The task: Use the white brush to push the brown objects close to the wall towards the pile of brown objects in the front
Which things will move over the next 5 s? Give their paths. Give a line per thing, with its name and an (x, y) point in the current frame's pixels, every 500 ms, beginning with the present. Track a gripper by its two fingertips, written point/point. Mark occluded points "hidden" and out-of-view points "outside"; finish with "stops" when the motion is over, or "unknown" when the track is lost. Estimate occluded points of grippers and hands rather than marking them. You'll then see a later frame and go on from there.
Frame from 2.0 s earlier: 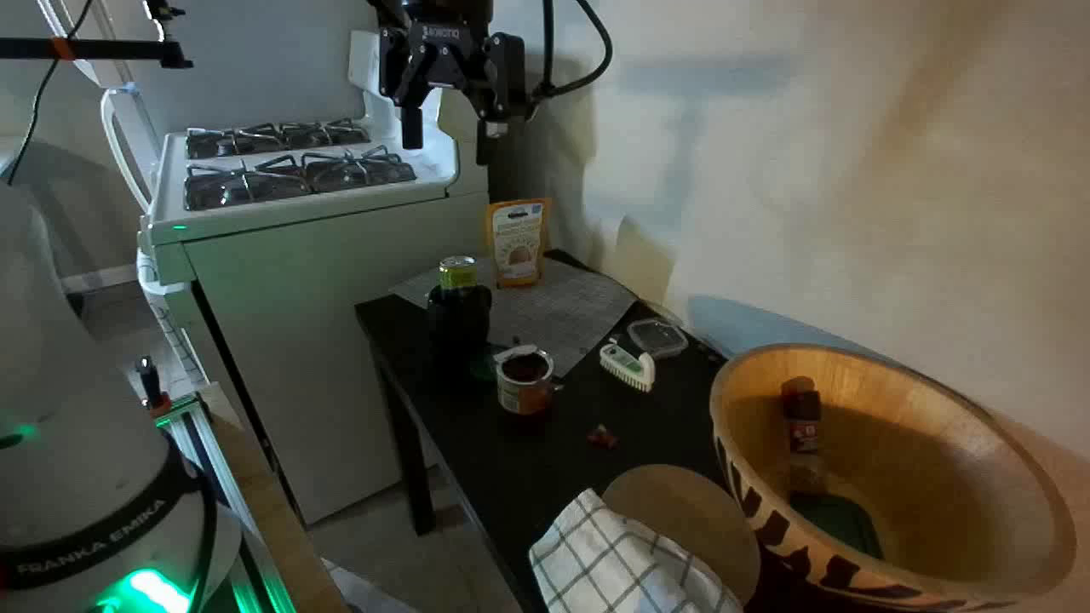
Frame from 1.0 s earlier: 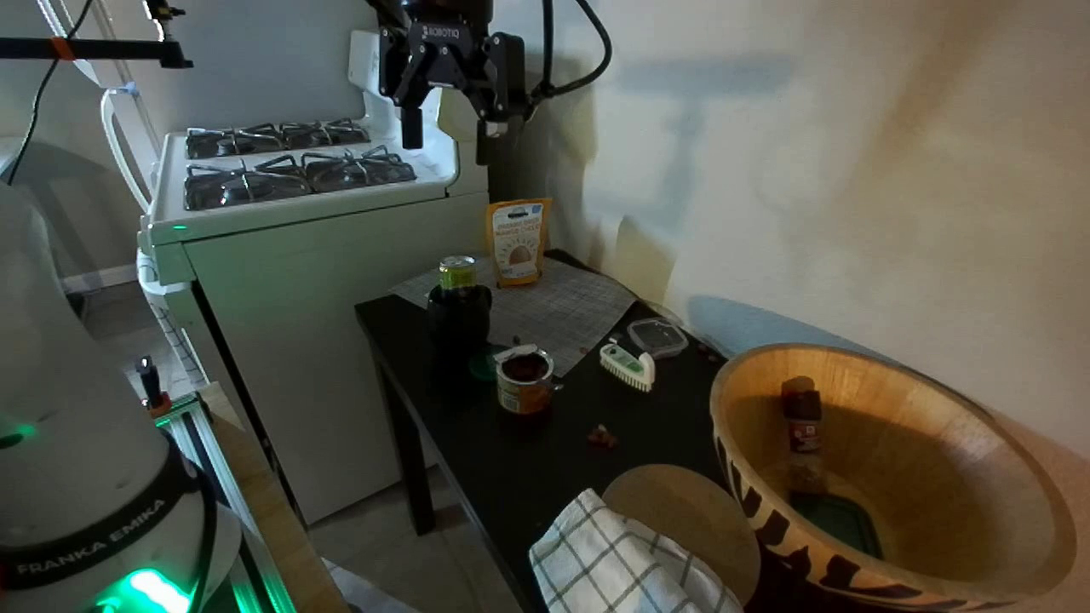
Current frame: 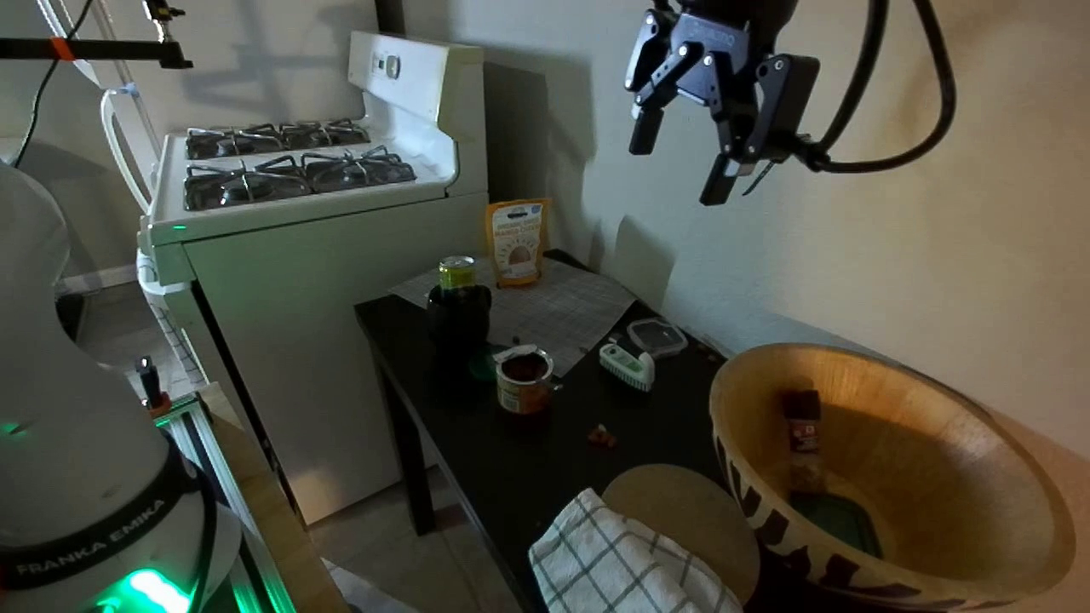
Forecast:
gripper: (713, 204)/(644, 159) (705, 215)/(658, 170) (706, 215)/(661, 170) (659, 257)/(649, 215) (609, 319)/(619, 277) (625, 313)/(643, 273) (637, 354)/(660, 320) (637, 366)/(660, 341) (634, 370)/(654, 352) (640, 371)/(652, 361) (644, 372)/(651, 367)

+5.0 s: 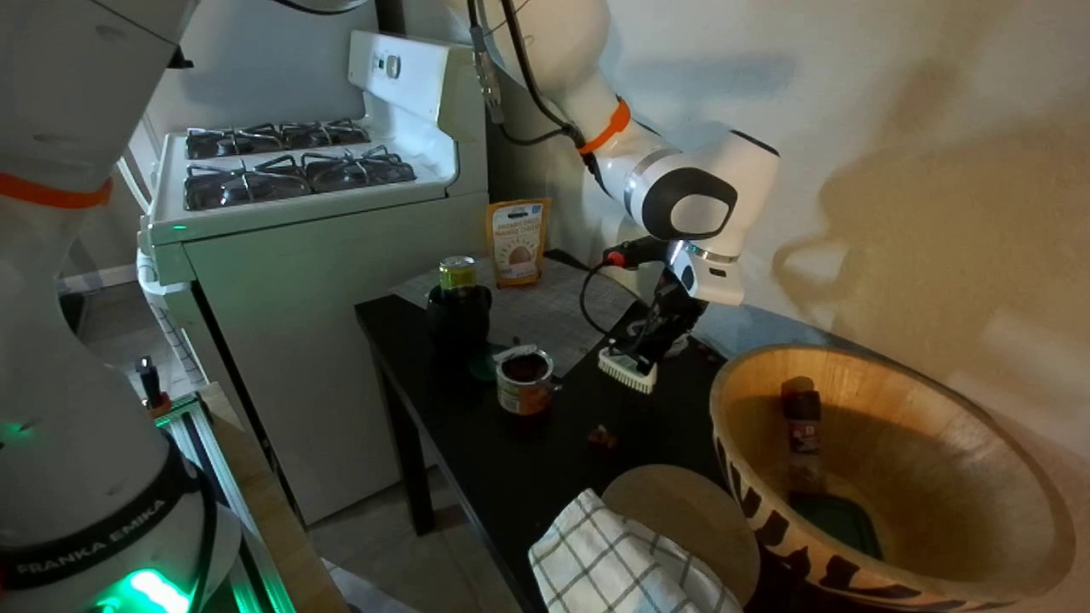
white scrub brush: (627, 370) (680, 339) (699, 337) (711, 341) (720, 343) (719, 341) (714, 337) (704, 330) (691, 323) (697, 329) (714, 345)
clear plastic lid: (661, 337) (669, 334) (669, 334) (669, 334) (669, 334) (667, 332) (662, 329) (654, 323) (643, 314) stops
gripper: (644, 372)/(651, 367) (701, 339)/(709, 331) (706, 328)/(713, 319) (721, 335)/(729, 325) (736, 340)/(744, 329) (731, 330)/(737, 320) (729, 335)/(735, 325) (708, 324)/(714, 314) (701, 321)/(706, 312) (703, 322)/(709, 312) (717, 341)/(725, 331)

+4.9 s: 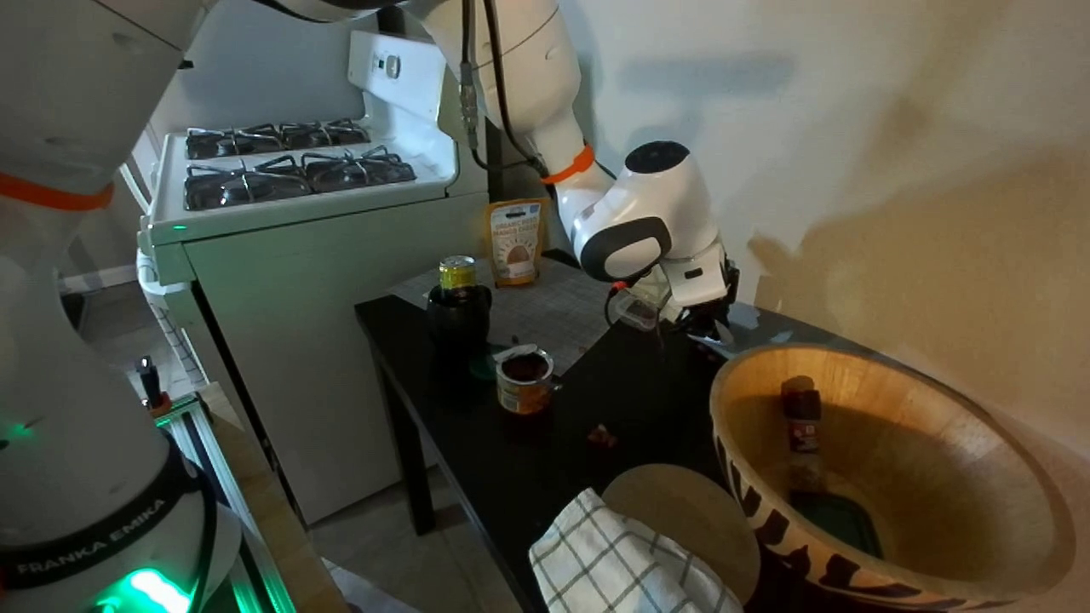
white scrub brush: (714, 344) (715, 349) (715, 347) (713, 349) (700, 349) (698, 337) (704, 336) (708, 337) (700, 332) (692, 339) (676, 345)
small brown piece: (712, 356) (710, 358) (710, 358) (707, 359) (696, 364) (687, 370) stops
gripper: (714, 335)/(721, 326) (715, 346)/(723, 337) (716, 338)/(724, 329) (720, 344)/(728, 335) (711, 351)/(718, 343) (687, 351)/(694, 342) (718, 331)/(725, 321) (719, 336)/(725, 326) (708, 330)/(713, 320) (706, 339)/(712, 330) (688, 351)/(694, 343)

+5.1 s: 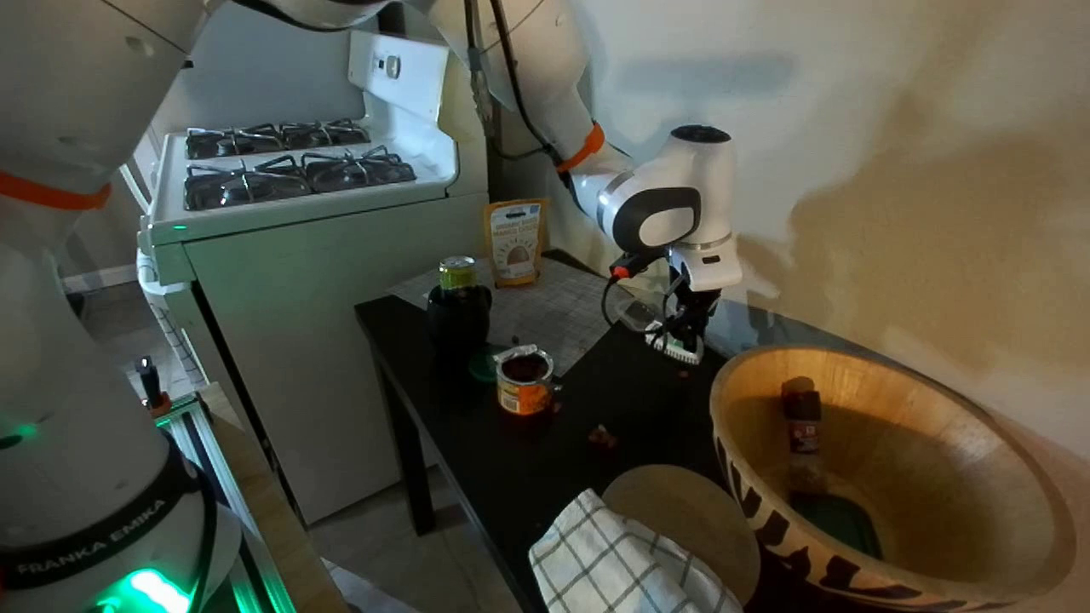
white scrub brush: (674, 346) (724, 336) (720, 337) (706, 339) (695, 337) (670, 347) (686, 327) (694, 325) (688, 338) (677, 351) (663, 362)
small brown piece: hidden (688, 341) (688, 341) (686, 342) (680, 344) hidden (664, 351) (664, 351) (664, 352) (656, 358) (641, 368)
gripper: (690, 350)/(696, 342) (739, 330)/(746, 319) (732, 333)/(739, 323) (715, 334)/(721, 324) (705, 338)/(710, 329) (687, 347)/(692, 340) (701, 333)/(706, 325) (710, 321)/(716, 312) (710, 343)/(716, 335) (695, 356)/(701, 349) (685, 369)/(691, 363)

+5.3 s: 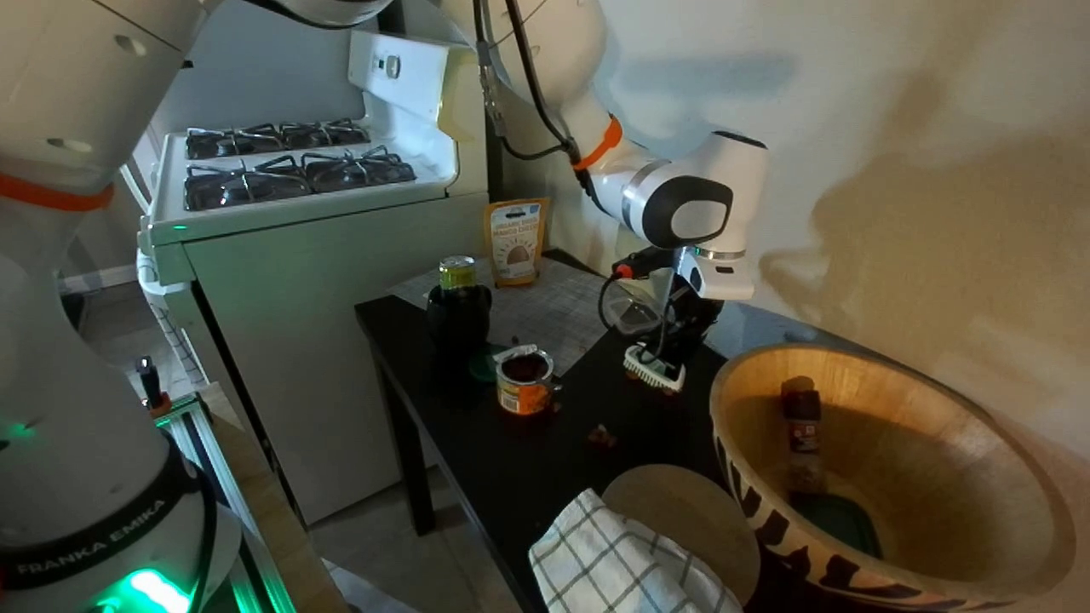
white scrub brush: (654, 370) (632, 387) (632, 388) (624, 393) (615, 398) (609, 404) (607, 411) (613, 409) (626, 398) stops
small brown piece: (668, 392) (644, 412) (640, 414) (638, 418) (635, 423) (634, 426) (634, 426) hidden (634, 426) stops
small brown piece: (632, 375) (608, 393) (608, 393) (602, 399) (596, 405) (591, 411) stops
gripper: (673, 378)/(680, 372) (649, 397)/(657, 392) (650, 395)/(658, 390) (639, 392)/(648, 387) (628, 402)/(638, 398) (621, 412)/(632, 408) (619, 419)/(631, 416) (622, 426)/(635, 421) (639, 401)/(652, 395) (641, 402)/(654, 396) (643, 414)/(656, 409)

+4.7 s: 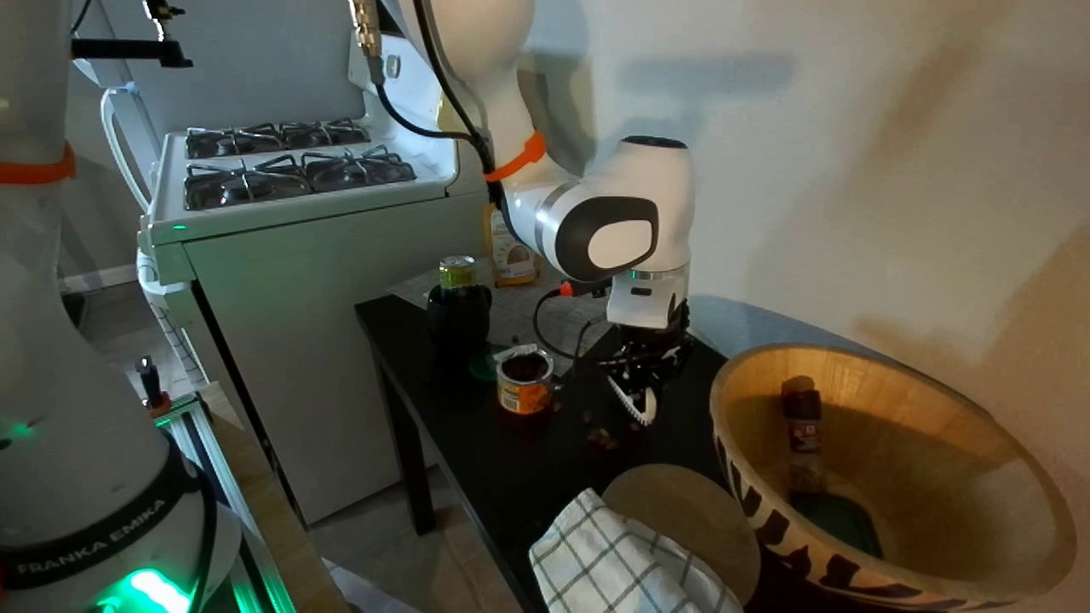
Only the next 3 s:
white scrub brush: (632, 398) (628, 404) (617, 411) (625, 393) (625, 346) (627, 344) (630, 369)
small brown piece: (634, 426) (629, 430) (618, 438) stops
gripper: (641, 407)/(654, 402) (638, 417)/(651, 412) (624, 425)/(638, 421) (632, 409)/(646, 404) (641, 349)/(653, 344) (641, 342)/(651, 337) (638, 380)/(656, 370)

